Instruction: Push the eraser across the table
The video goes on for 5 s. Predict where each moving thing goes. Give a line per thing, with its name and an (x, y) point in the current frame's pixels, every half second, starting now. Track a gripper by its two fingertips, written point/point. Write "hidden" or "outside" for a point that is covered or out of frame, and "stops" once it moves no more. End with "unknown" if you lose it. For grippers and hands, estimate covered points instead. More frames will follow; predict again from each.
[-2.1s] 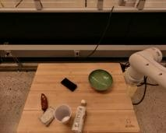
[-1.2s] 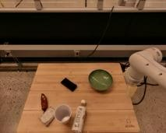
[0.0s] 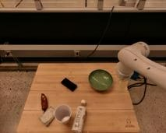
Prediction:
robot's right gripper: (120, 91)/(115, 73) (113, 88)/(107, 70) (108, 86)/(101, 69) (102, 85)/(95, 68) (95, 85)/(87, 69) (93, 85)/(85, 70) (91, 86)/(83, 71) (90, 87)/(82, 72) (89, 88)/(82, 73) stops

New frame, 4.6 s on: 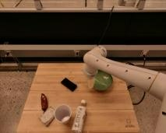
robot's right gripper: (89, 88)/(81, 73) (89, 89)/(81, 74) (88, 88)/(81, 75) (86, 86)/(82, 78) (82, 83)/(82, 82) (81, 84)/(80, 83) (79, 85)/(78, 84) (77, 84)/(76, 83) (76, 83)/(75, 82) (74, 82)/(73, 81) (72, 82)/(71, 81)

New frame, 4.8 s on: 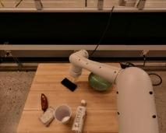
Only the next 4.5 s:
black rectangular eraser: (69, 84) (69, 84) (69, 84) (69, 84) (68, 85) (67, 85) (65, 86) (63, 87) stops
robot's right gripper: (72, 82)/(71, 81) (72, 82)/(71, 81) (71, 82)/(70, 81) (70, 82)/(69, 81) (69, 83)/(68, 82) (68, 83)/(67, 82) (66, 84)/(65, 83) (64, 85)/(63, 84) (63, 85)/(62, 85) (61, 86)/(60, 85)

